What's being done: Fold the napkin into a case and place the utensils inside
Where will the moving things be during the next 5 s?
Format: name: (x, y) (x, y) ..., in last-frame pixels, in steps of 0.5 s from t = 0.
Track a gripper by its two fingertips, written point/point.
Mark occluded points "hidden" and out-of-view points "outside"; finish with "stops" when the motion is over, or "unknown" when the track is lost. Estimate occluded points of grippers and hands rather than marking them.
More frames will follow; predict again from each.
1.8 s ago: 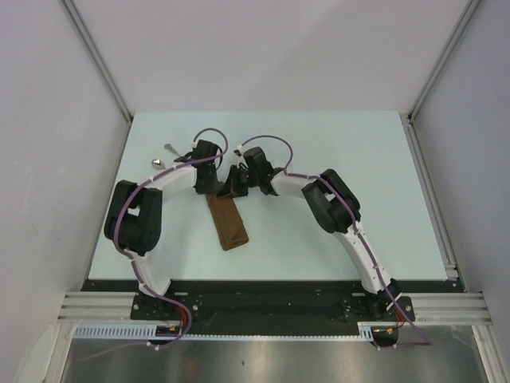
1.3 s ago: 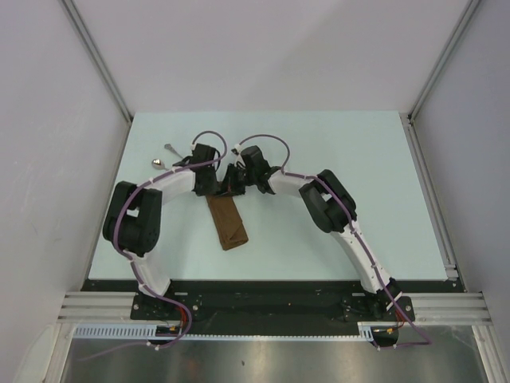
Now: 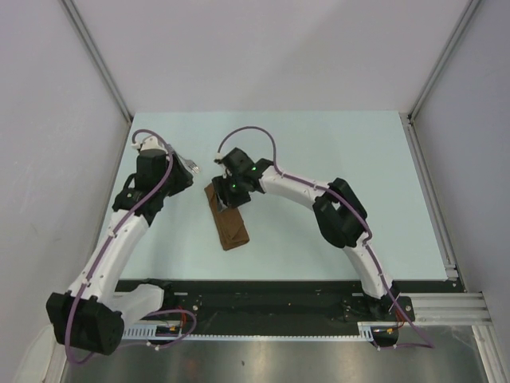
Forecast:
brown napkin: (226, 215) (226, 215) (226, 215) (227, 215) (227, 215) (229, 219) (233, 218) (247, 219) (262, 219) stops
robot's left gripper: (179, 180)/(190, 175) (177, 183)/(189, 177) (176, 184)/(188, 178) (179, 185)/(191, 179) (177, 186)/(189, 179) (164, 191)/(178, 182) (171, 189)/(183, 181) (186, 184)/(197, 177) (236, 198)/(242, 196) (246, 194)/(250, 193) (247, 198)/(251, 196)
robot's right gripper: (220, 211)/(232, 207) (219, 224)/(232, 216) (220, 226)/(232, 218) (214, 233)/(227, 225) (219, 231)/(226, 226) (227, 232)/(227, 232) (234, 221)/(234, 221) (254, 226)/(254, 226) (279, 215)/(283, 218) (283, 223)/(286, 223) (285, 247)/(287, 247)

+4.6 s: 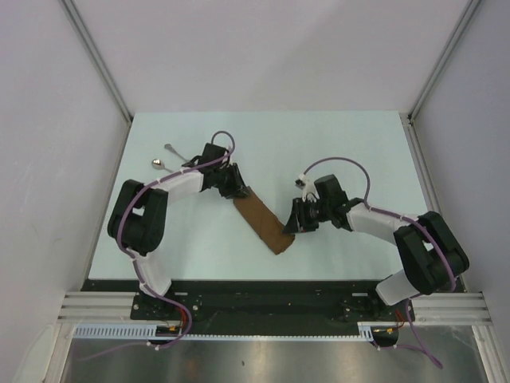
brown napkin: (264, 219) (263, 219) (263, 218) (265, 217) (276, 222) (295, 232) (314, 241) (316, 242) (319, 242) (331, 243) (331, 243)
robot's left gripper: (246, 196)/(250, 194) (247, 197)/(252, 195) (233, 178)/(235, 178) (227, 205)/(227, 205) (252, 195)/(252, 195) (320, 206)/(320, 206) (326, 215)/(329, 215) (278, 200)/(280, 200) (270, 235)/(270, 235) (291, 241)/(291, 241) (224, 179)/(246, 175)
robot's right gripper: (283, 231)/(287, 231) (284, 247)/(287, 247) (292, 210)/(297, 210) (290, 216)/(291, 216) (292, 232)/(293, 232) (312, 253)/(313, 253) (340, 220)/(346, 221) (341, 220)/(351, 223) (355, 217)/(364, 222) (357, 211)/(364, 216) (345, 195)/(361, 201)

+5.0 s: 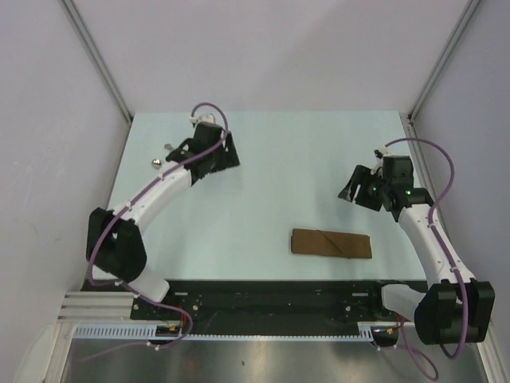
silver fork: (182, 158) (182, 158) (186, 156) (213, 159) (253, 168) (272, 186) (278, 196) (287, 202) (290, 204) (298, 208) (298, 218)
robot's left gripper: (214, 167)/(236, 161) (184, 157)/(201, 148) (189, 166)/(197, 160) (211, 162)/(214, 159) (254, 178)/(255, 175) (272, 200)/(273, 197) (259, 189)/(271, 189) (261, 202)/(276, 213) (269, 211)/(269, 211) (273, 214)/(273, 214) (272, 238)/(272, 238)
robot's right gripper: (340, 195)/(355, 201) (328, 195)/(344, 199) (331, 194)/(347, 199) (318, 190)/(335, 194) (284, 172)/(294, 173) (266, 162)/(273, 167) (284, 175)/(284, 175) (299, 190)/(299, 190) (302, 191)/(302, 191) (310, 185)/(324, 194) (304, 200)/(314, 197)

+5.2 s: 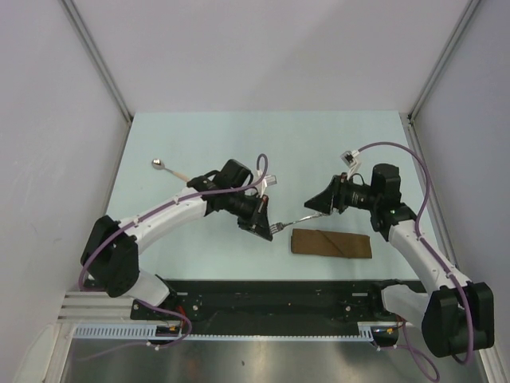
silver fork: (297, 222) (294, 212) (293, 208) (294, 207) (291, 216) (292, 230) (297, 238) (300, 238) (305, 237) (316, 236) (321, 237)
robot's left gripper: (271, 238)/(271, 238) (267, 233)/(267, 233) (261, 224)/(267, 224) (262, 213)/(265, 212) (263, 212)/(263, 212) (264, 230)/(264, 230) (272, 228)/(272, 228) (275, 230)/(275, 230) (279, 229)/(279, 229) (289, 229)/(289, 229) (294, 231)/(294, 231)
robot's right gripper: (305, 203)/(312, 200) (309, 207)/(309, 207) (312, 203)/(312, 203) (313, 204)/(313, 204) (317, 199)/(324, 202) (361, 229)/(363, 232) (383, 241)/(384, 242) (386, 240)/(387, 241) (384, 243)/(384, 243) (379, 245)/(380, 245) (376, 238)/(376, 239)

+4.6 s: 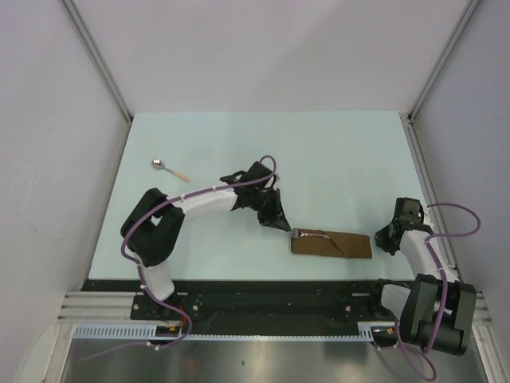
silver fork: (318, 236) (322, 238) (326, 239) stops
spoon with wooden handle: (171, 170) (171, 170) (171, 170) (171, 170) (171, 170) (171, 170) (171, 170) (171, 170) (179, 172) (242, 195) (254, 194)
robot's left gripper: (290, 229)/(290, 229) (294, 232)/(294, 232) (298, 232)/(298, 232) (303, 233)/(303, 233) (303, 232)/(306, 231) (269, 208)/(289, 205) (181, 173)/(199, 161) (172, 179)/(180, 171) (185, 179)/(185, 179) (248, 204)/(248, 204) (257, 203)/(257, 203)
robot's right gripper: (379, 244)/(379, 244) (375, 238)/(375, 238) (372, 235)/(372, 235) (371, 233)/(371, 233) (371, 233)/(371, 233) (371, 234)/(371, 234) (376, 225)/(377, 227) (371, 219)/(373, 220) (323, 190)/(338, 193) (257, 187)/(265, 189) (249, 187)/(249, 187)

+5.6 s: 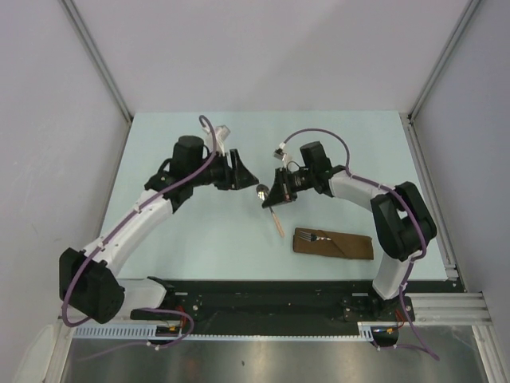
spoon with wooden handle: (271, 210) (278, 232) (283, 232) (296, 215) (310, 214) (312, 213) (316, 216) (321, 222) (324, 222) (327, 221) (328, 224)
robot's left gripper: (247, 181)/(259, 182) (261, 203)/(268, 208) (266, 215)/(268, 217) (272, 206)/(272, 206) (285, 211)/(285, 211) (289, 213)/(289, 213) (288, 222)/(296, 220) (290, 229)/(299, 227) (298, 235)/(301, 234) stops
robot's right gripper: (262, 206)/(262, 206) (267, 229)/(267, 229) (269, 232)/(269, 232) (306, 212)/(316, 217) (322, 217)/(333, 229) (318, 211)/(324, 224) (320, 211)/(320, 211) (325, 219)/(325, 219) (328, 219)/(328, 219) stops

